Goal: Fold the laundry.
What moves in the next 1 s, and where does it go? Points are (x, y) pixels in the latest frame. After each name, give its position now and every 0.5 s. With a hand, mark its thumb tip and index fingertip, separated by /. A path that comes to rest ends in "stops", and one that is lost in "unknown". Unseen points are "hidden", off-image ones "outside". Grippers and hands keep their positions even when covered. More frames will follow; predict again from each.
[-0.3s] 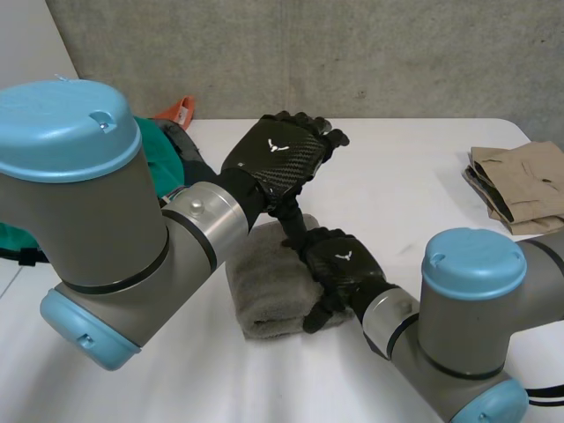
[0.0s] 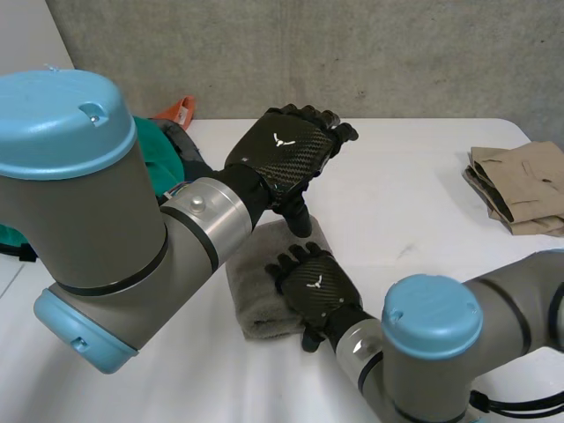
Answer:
folded gray towel: (285, 278) (286, 263) (333, 192)
left robot hand: (302, 233)/(354, 136) (298, 235)/(346, 137) (290, 190)/(339, 85)
right robot hand: (309, 347)/(269, 269) (306, 305)/(279, 249) (343, 193)/(333, 133)

